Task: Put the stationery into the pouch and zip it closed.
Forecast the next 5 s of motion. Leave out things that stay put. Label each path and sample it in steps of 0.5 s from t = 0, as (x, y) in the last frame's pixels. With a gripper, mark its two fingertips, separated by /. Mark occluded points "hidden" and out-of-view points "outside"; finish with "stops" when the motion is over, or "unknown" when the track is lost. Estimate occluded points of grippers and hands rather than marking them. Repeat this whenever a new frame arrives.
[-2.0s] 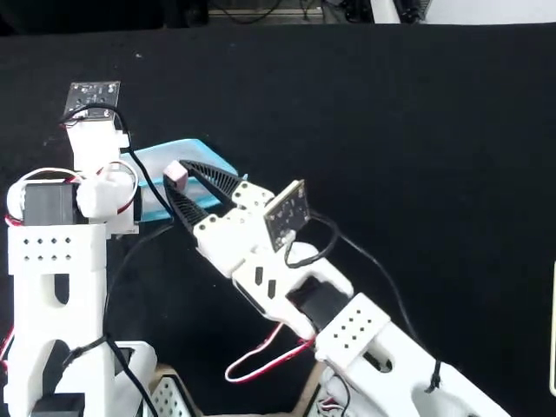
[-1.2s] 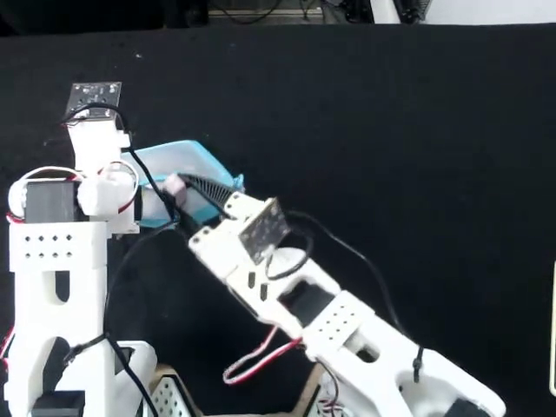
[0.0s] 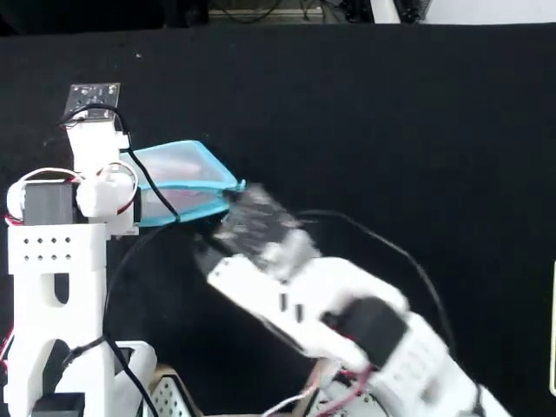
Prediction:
translucent blue zipper pouch: (176, 182) (165, 182) (163, 188) (161, 189) (161, 189) (159, 188) (150, 183) (136, 169) (126, 155) (123, 145) (111, 174)
pink eraser: (176, 187) (173, 181) (174, 180) (172, 180) (172, 180) (171, 184) (165, 184) (153, 167) (143, 154) hidden (146, 182)
green and white glue stick: hidden hidden hidden hidden hidden hidden (133, 187) (123, 169) (117, 154) hidden (120, 176)
left gripper: (120, 181)/(127, 187) (109, 181)/(116, 187) (107, 182)/(114, 189) (103, 183)/(109, 189) (103, 183)/(109, 189) (100, 180)/(107, 185) (95, 169)/(105, 171) (78, 173)/(102, 170) (62, 184)/(102, 180) (75, 166)/(112, 164) (99, 195)/(140, 201)
right gripper: (191, 233)/(226, 193) (220, 242)/(258, 194) (211, 217)/(254, 177) (212, 211)/(236, 189) (216, 228)/(233, 209) (218, 223)/(232, 202) (209, 193)/(226, 171) (190, 162)/(204, 149) (175, 150)/(187, 138) (163, 157)/(174, 146) (157, 161)/(167, 150)

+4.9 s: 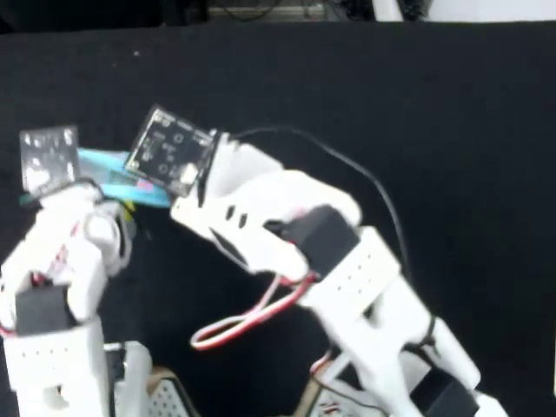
translucent blue zipper pouch: (111, 175) (109, 173) (109, 159) (114, 151) (119, 143) (124, 134) (143, 121) (208, 124) (222, 127) (228, 136) (220, 139)
pink eraser: (146, 183) (146, 179) (144, 164) hidden hidden hidden hidden hidden hidden hidden hidden
left gripper: (90, 193)/(129, 198) (135, 202)/(185, 213) (100, 185)/(149, 183) (113, 176)/(159, 173) (125, 168)/(169, 163) (129, 164)/(171, 158) (110, 178)/(153, 173) (144, 178)/(185, 187) (161, 169)/(198, 190) (174, 161)/(207, 182) (181, 165)/(206, 176)
right gripper: (156, 162)/(167, 150) (159, 158)/(169, 147) (160, 149)/(170, 138) (164, 145)/(175, 134) (169, 141)/(180, 129) (172, 138)/(183, 127) (170, 143)/(180, 132) (172, 148)/(182, 136) (173, 151)/(183, 139) (181, 154)/(192, 143) (207, 144)/(218, 133)

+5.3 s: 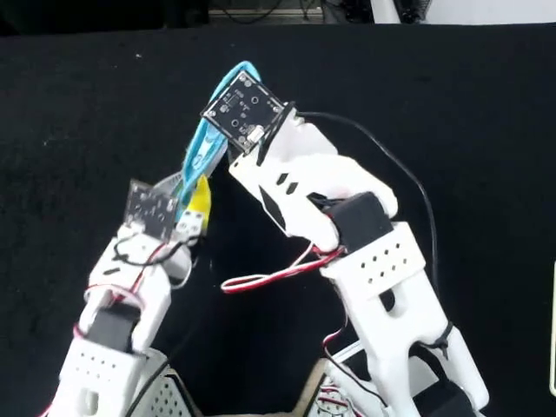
translucent blue zipper pouch: (213, 139) (201, 161) (202, 159) (204, 163) (205, 168) stops
left gripper: (185, 170)/(203, 174) (174, 199)/(189, 206) (178, 195)/(192, 200) (180, 199)/(195, 205) (180, 205)/(194, 212) stops
right gripper: (225, 136)/(235, 125) (233, 148)/(243, 136) (239, 170)/(249, 159) (228, 207)/(249, 175) (215, 214)/(242, 176) (208, 208)/(235, 176) (210, 202)/(229, 180) (213, 198)/(224, 188) (217, 198)/(235, 180) (215, 193)/(228, 181) (228, 162)/(237, 154)

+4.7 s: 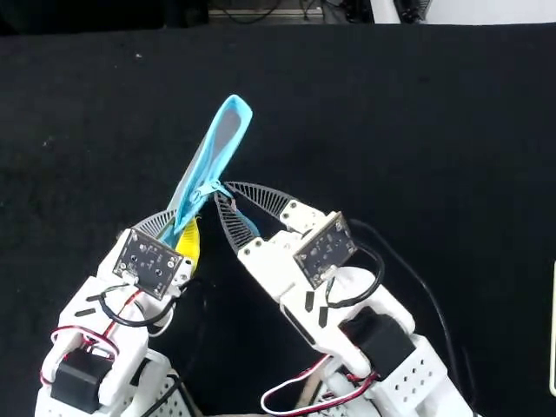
translucent blue zipper pouch: (204, 171) (206, 171) (206, 171) (205, 170) (206, 169) (205, 169) (182, 152) (146, 123) (202, 139) (239, 177) (249, 224)
left gripper: (181, 208)/(195, 215) (183, 208)/(196, 215) (183, 207)/(196, 214) (183, 207)/(196, 214) (184, 207)/(197, 214) (183, 208)/(196, 215) (166, 184)/(179, 189) (140, 141)/(152, 144) (190, 149)/(202, 154) (189, 168)/(205, 173) (141, 184)/(164, 189)
right gripper: (215, 190)/(223, 182) (237, 144)/(246, 135) (249, 111)/(258, 102) (254, 86)/(264, 78) (257, 76)/(268, 69) (240, 115)/(259, 87) (275, 153)/(295, 125) (353, 173)/(366, 167) (362, 195)/(373, 193) (365, 205)/(376, 203) (376, 206)/(386, 205)

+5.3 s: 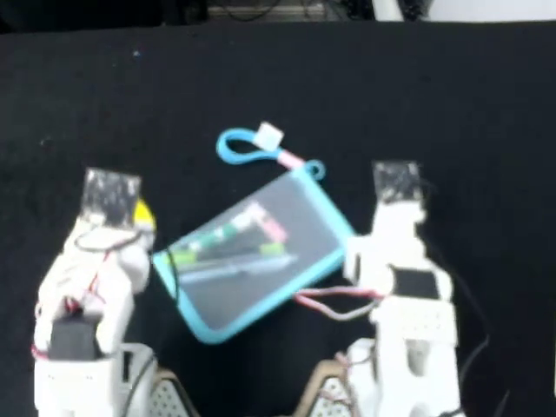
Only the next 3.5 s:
left gripper: (113, 194)/(140, 198) (106, 232)/(120, 234) (117, 245)/(127, 246) (126, 247)/(135, 248) (135, 248)/(143, 248) stops
right gripper: (382, 207)/(393, 206) (388, 237)/(399, 237) (383, 246)/(394, 246) (381, 247)/(392, 247) (380, 247)/(390, 247) (367, 247)/(378, 246) stops

